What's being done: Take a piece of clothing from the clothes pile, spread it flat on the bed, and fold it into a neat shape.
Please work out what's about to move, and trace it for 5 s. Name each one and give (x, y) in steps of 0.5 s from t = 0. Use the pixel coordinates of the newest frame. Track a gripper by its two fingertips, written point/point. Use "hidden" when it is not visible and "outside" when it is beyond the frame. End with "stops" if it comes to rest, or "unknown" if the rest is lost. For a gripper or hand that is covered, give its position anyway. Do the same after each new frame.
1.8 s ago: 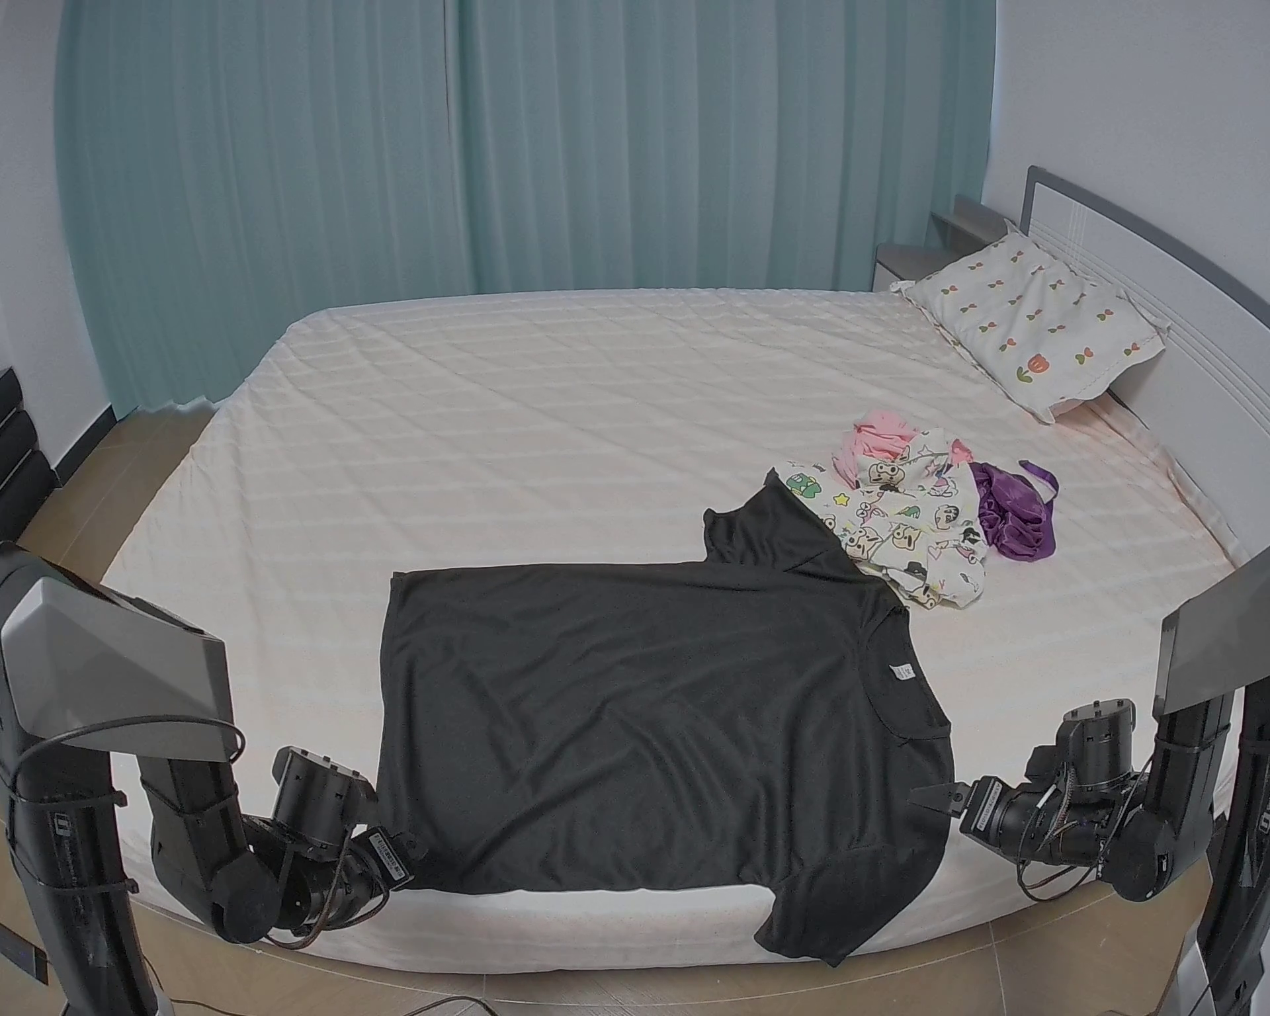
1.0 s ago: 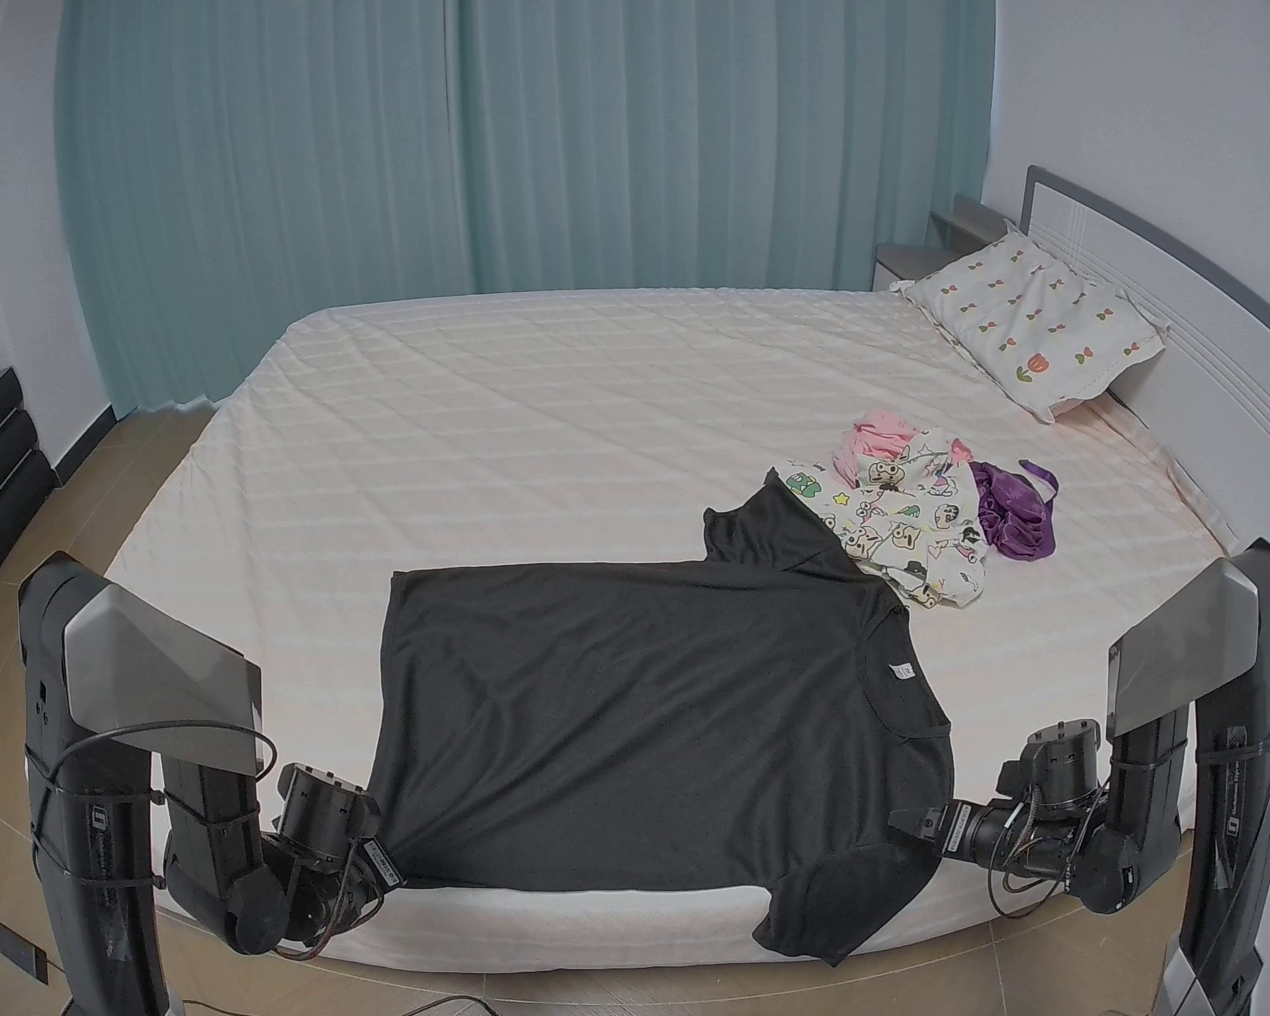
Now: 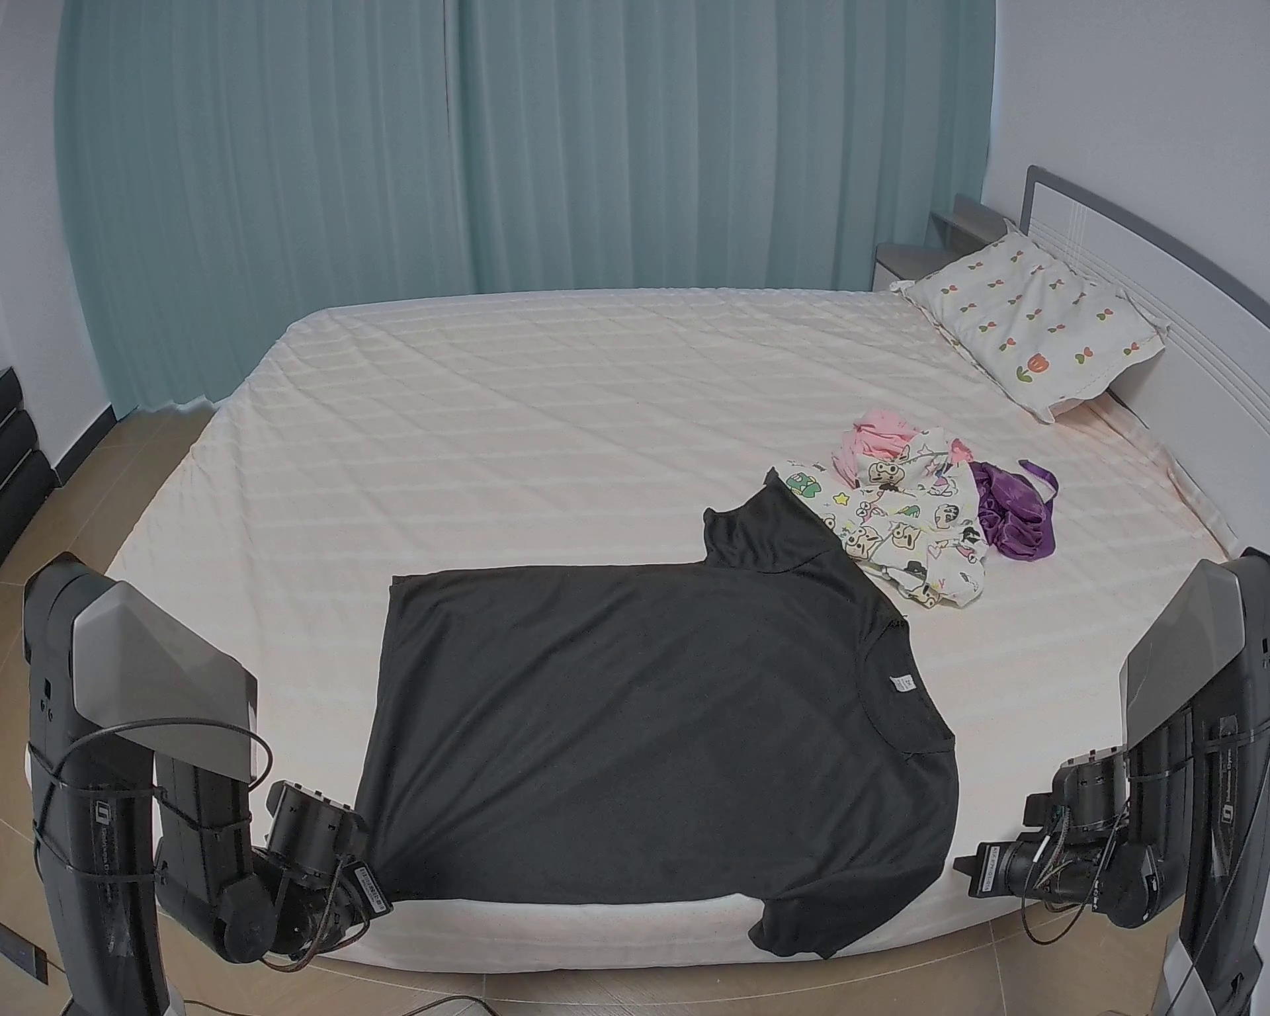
black T-shirt: (673, 732) (673, 732) (669, 748) (669, 782) (671, 837) stops
robot's left gripper: (343, 899)/(360, 893) (310, 896)/(387, 864) (308, 833)/(370, 781) (312, 822)/(371, 766) (323, 772)/(379, 712) (344, 672)/(396, 613) (355, 661)/(364, 653) (350, 665)/(361, 655) (354, 693)/(409, 647) (365, 651)/(368, 648) (363, 639)/(372, 629)
robot's right gripper: (960, 861)/(974, 860) (935, 843)/(1001, 847) (935, 798)/(994, 815) (931, 800)/(990, 816) (928, 802)/(987, 818) stops

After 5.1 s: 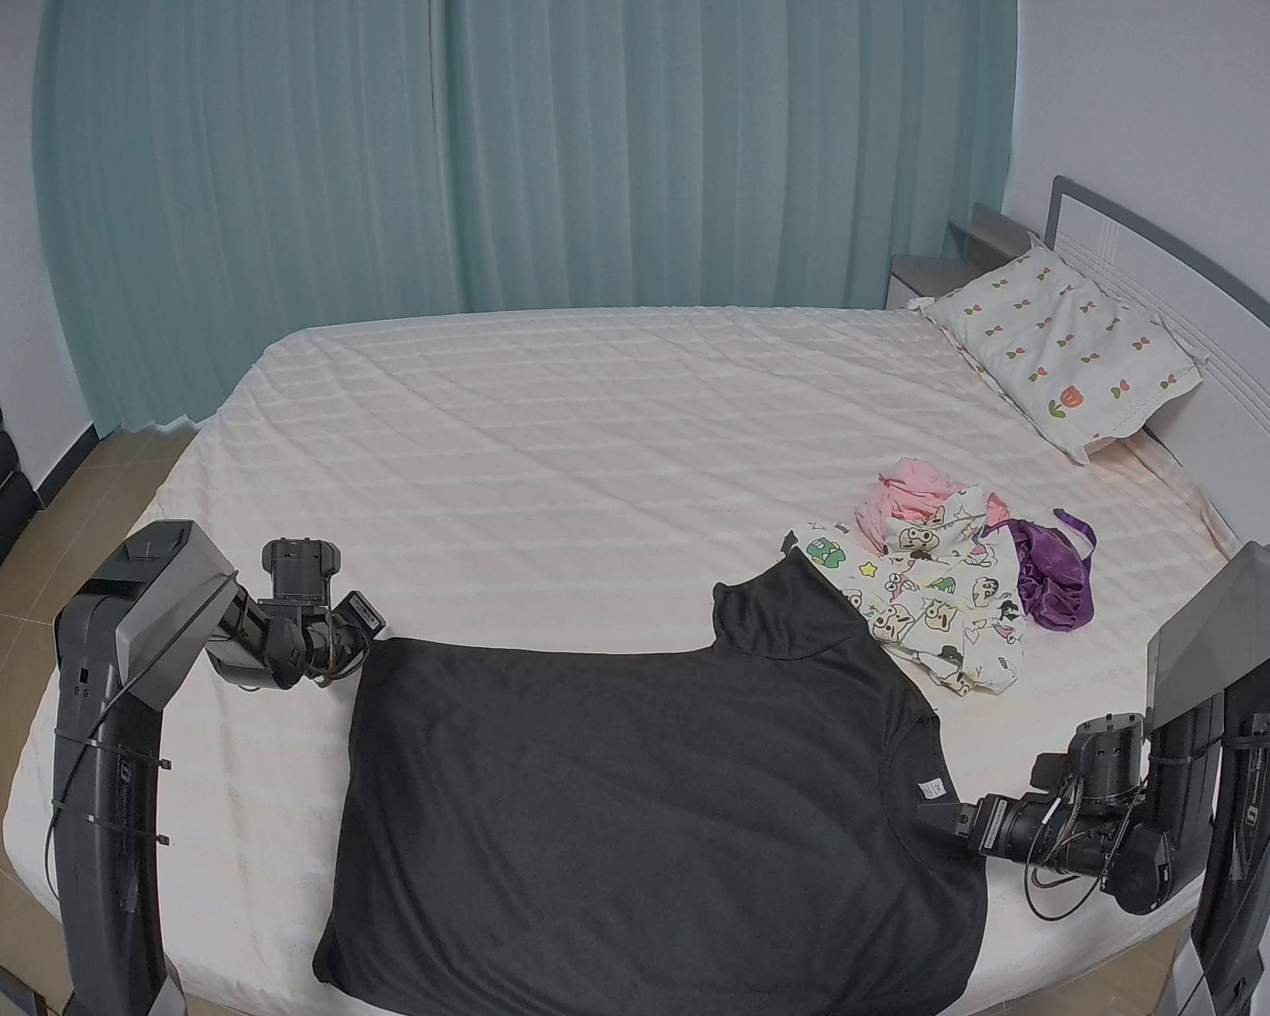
black T-shirt: (669, 837) (669, 837) (670, 777) (671, 731) (671, 716) stops
robot's left gripper: (352, 649)/(378, 621) (329, 696)/(377, 638) (319, 792)/(371, 735) (311, 851)/(379, 816) (319, 840)/(385, 813) (315, 840)/(319, 839) (321, 852)/(325, 851) (303, 871)/(373, 847) (314, 857)/(381, 824) (327, 839)/(369, 819) (352, 823)/(355, 821)

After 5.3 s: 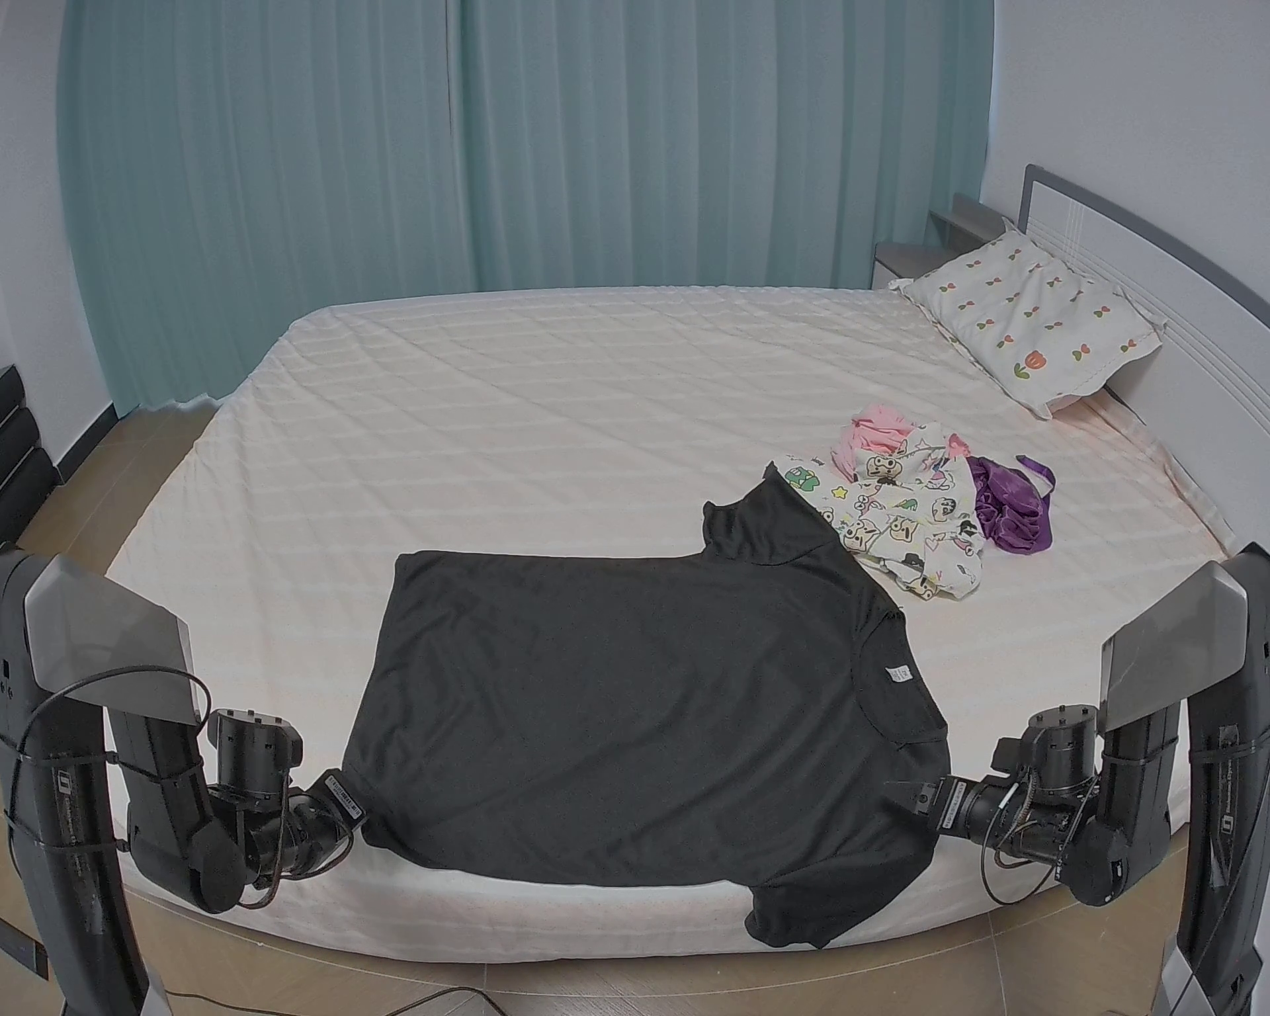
black T-shirt: (663, 714) (663, 714) (664, 706) (665, 698) (665, 698) (661, 687) (659, 685) (659, 685) (659, 685) (660, 687) (665, 703)
robot's right gripper: (889, 787)/(951, 802) (901, 775)/(926, 782) (908, 693)/(912, 694) (873, 684)/(933, 695) (887, 758)/(945, 766) (891, 716)/(894, 717) (873, 727)/(930, 739) (865, 808)/(925, 816) (850, 818)/(911, 824) (889, 831)/(892, 831) (935, 866)/(939, 866)

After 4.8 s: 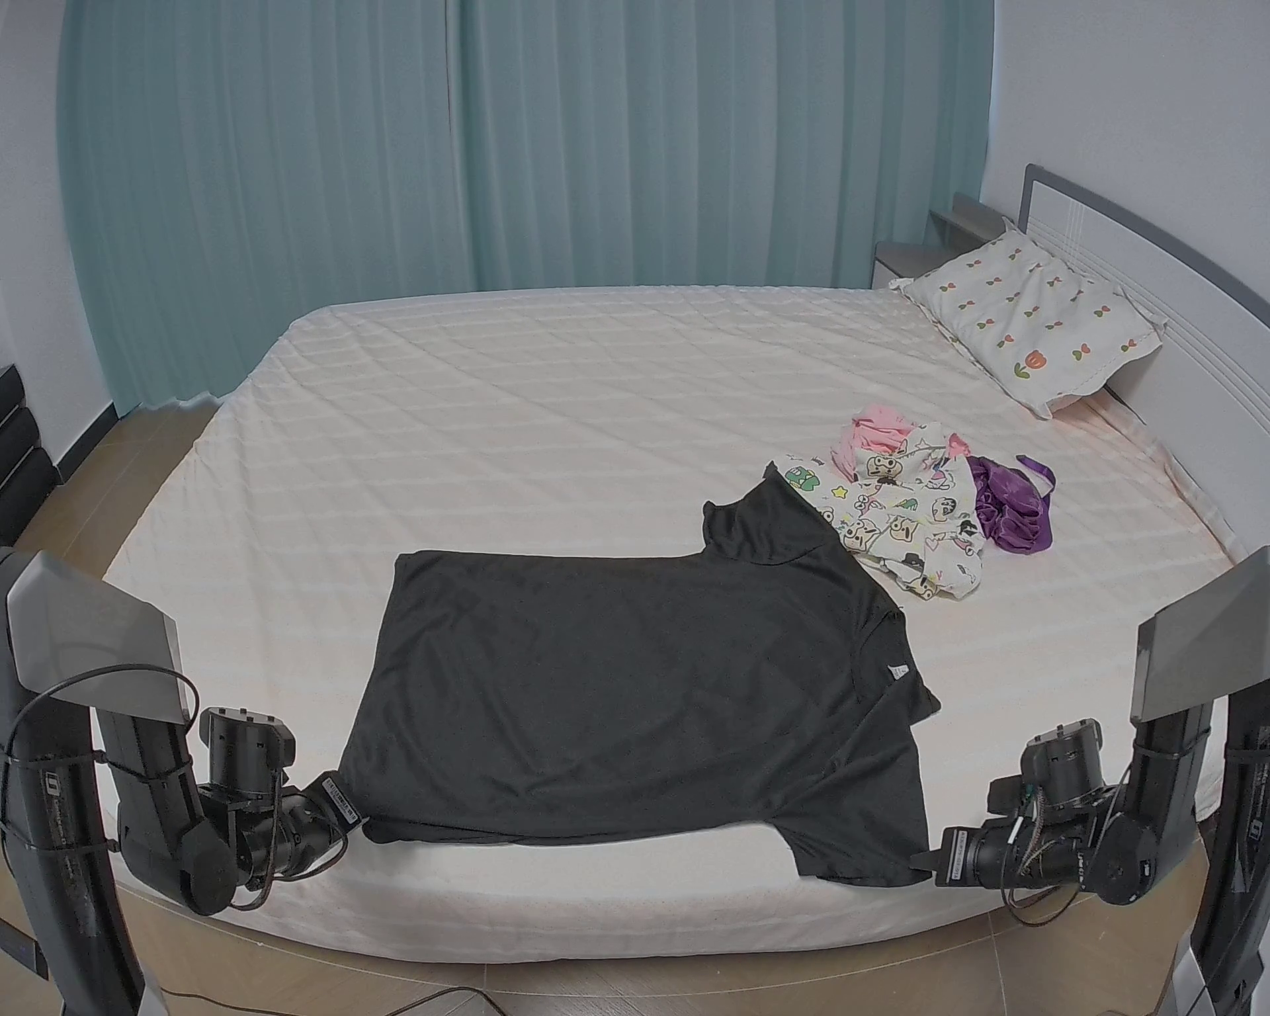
black T-shirt: (665, 695) (665, 716) (671, 726) (671, 726) (671, 744) (669, 740) (665, 726) (668, 718) (668, 708) (663, 703) (656, 706)
robot's left gripper: (353, 810)/(357, 808) (324, 835)/(327, 833) (326, 846)/(330, 844) (326, 858)/(330, 856) (326, 879)/(330, 878) (325, 850)/(330, 849) (326, 840)/(331, 839) (338, 798)/(343, 797) (342, 742)/(347, 739) (330, 775)/(335, 773) (314, 840)/(319, 839)
robot's right gripper: (912, 858)/(916, 858) (957, 867)/(961, 867) (975, 911)/(980, 911) (981, 907)/(986, 907) (996, 923)/(1000, 922) (993, 882)/(998, 882) (988, 809)/(993, 810) (975, 767)/(980, 767) (960, 700)/(964, 701) (960, 663)/(964, 665) (983, 731)/(987, 731)

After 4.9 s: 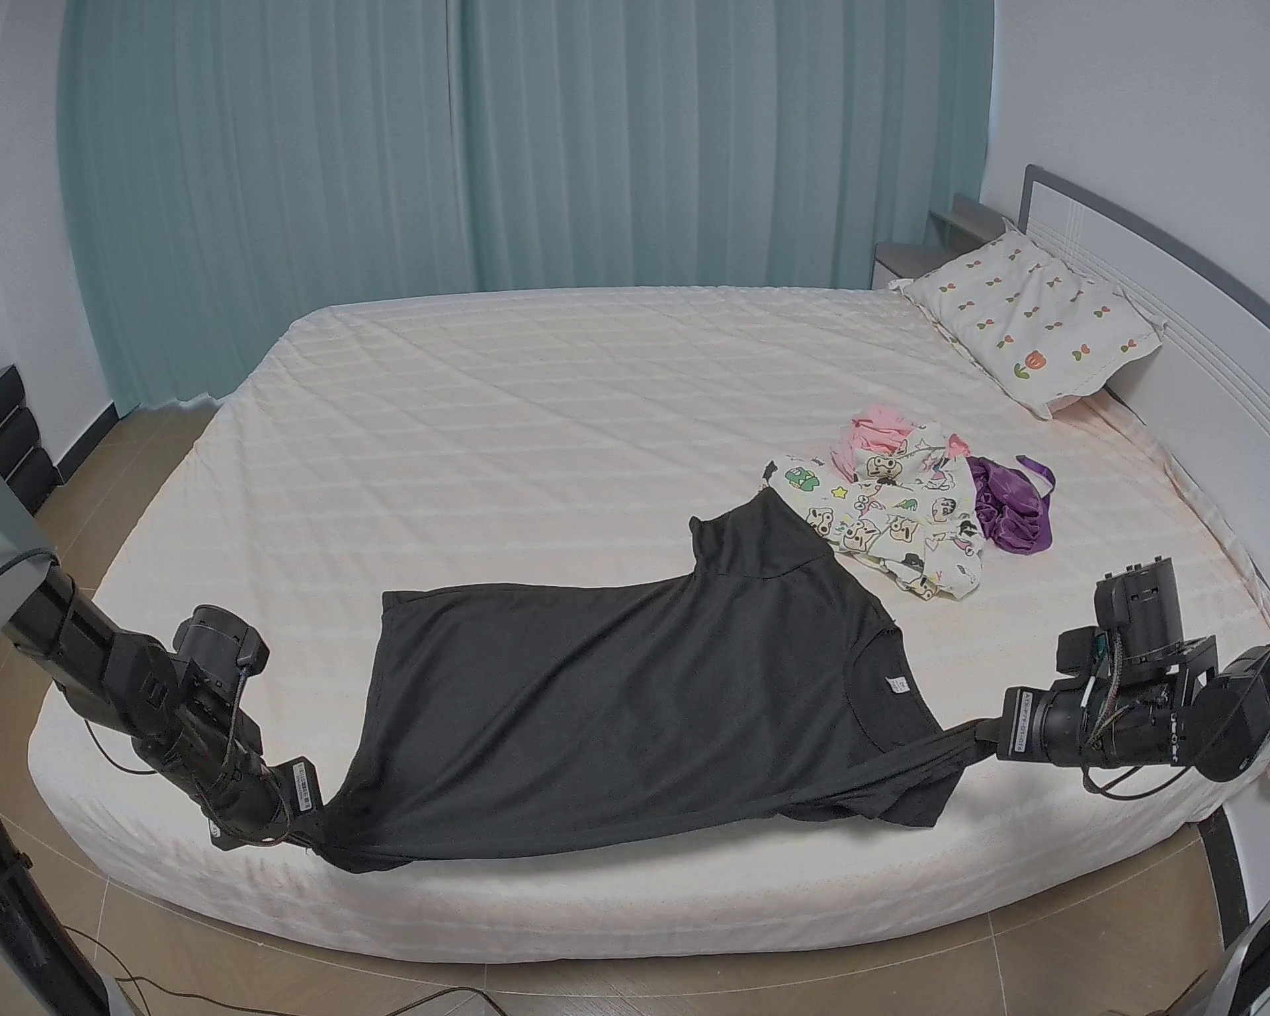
robot's left gripper: (313, 840)/(318, 839) (314, 775)/(319, 773) (343, 723)/(347, 720) (377, 696)/(380, 693) (375, 693)/(379, 690) (358, 710)/(396, 684) (337, 749)/(397, 693) (350, 762)/(398, 691) stops
robot's right gripper: (980, 727)/(985, 727) (971, 694)/(975, 694) (944, 672)/(948, 673) (944, 671)/(947, 672) (922, 644)/(926, 645) (879, 645)/(917, 661) (847, 640)/(903, 696) (818, 655)/(875, 713) (805, 663)/(862, 717) (805, 654)/(861, 709) (839, 680)/(842, 683)

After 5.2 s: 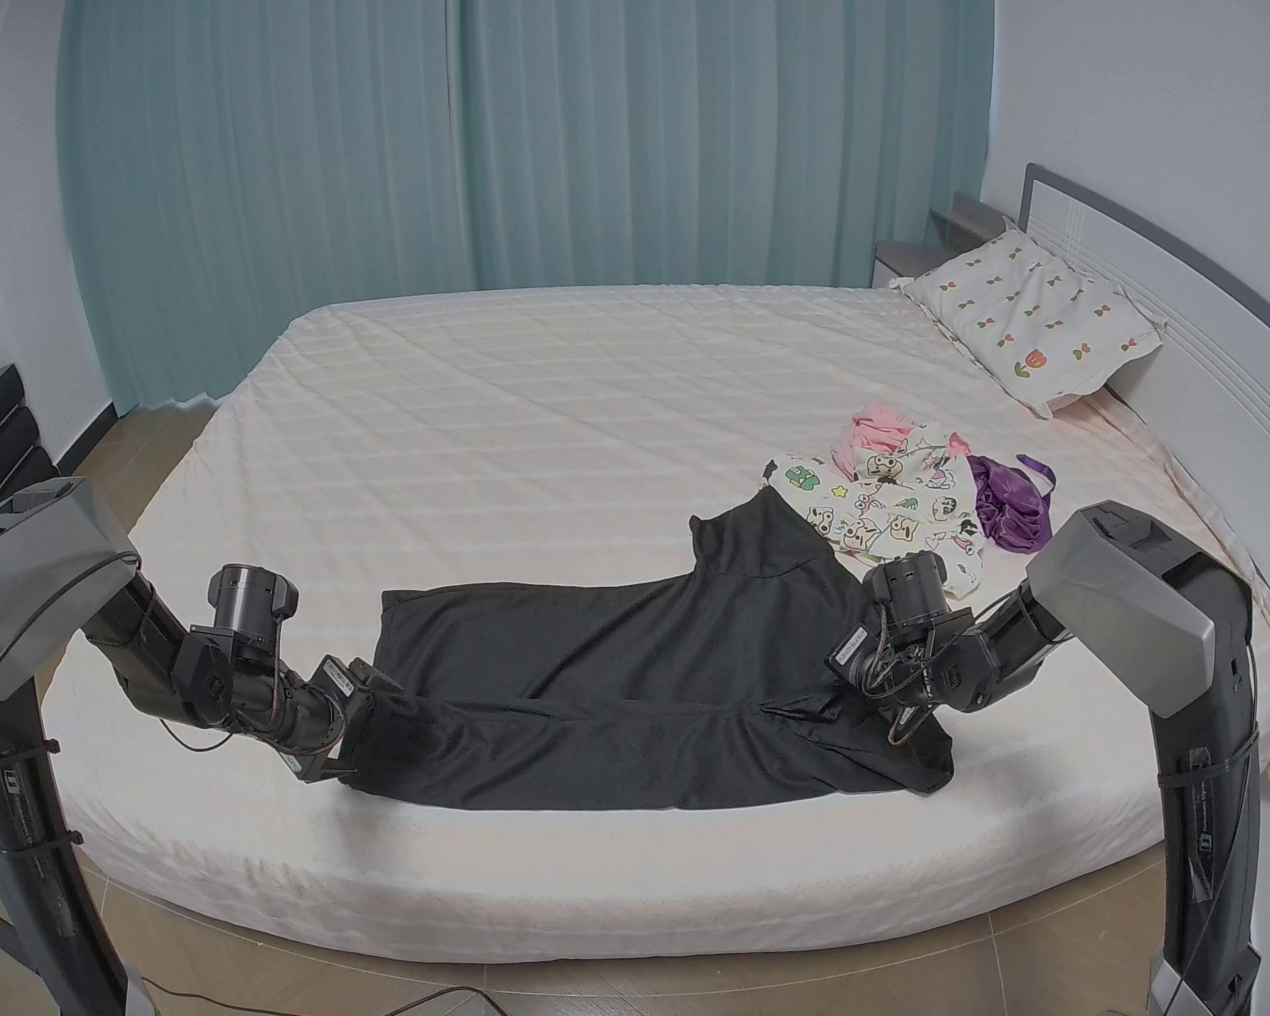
black T-shirt: (659, 689) (659, 689) (659, 689) (659, 689) (659, 689) (659, 689) (660, 705) (662, 737) (663, 758) stops
robot's left gripper: (351, 765)/(398, 693) (351, 765)/(398, 693) (351, 765)/(398, 693) (351, 765)/(398, 693) (351, 765)/(398, 693) (349, 759)/(396, 686) (345, 746)/(389, 670) (326, 756)/(385, 700) (346, 786)/(416, 747) (363, 774)/(368, 772) (358, 767)/(361, 764)
robot's right gripper: (841, 678)/(844, 682) (852, 687)/(855, 690) (840, 738)/(871, 760) (863, 720)/(936, 766) (853, 699)/(918, 746) (855, 688)/(915, 730) (862, 686)/(913, 731) (865, 705)/(918, 746) (863, 712)/(917, 751) (857, 729)/(915, 759) (854, 734)/(912, 761)

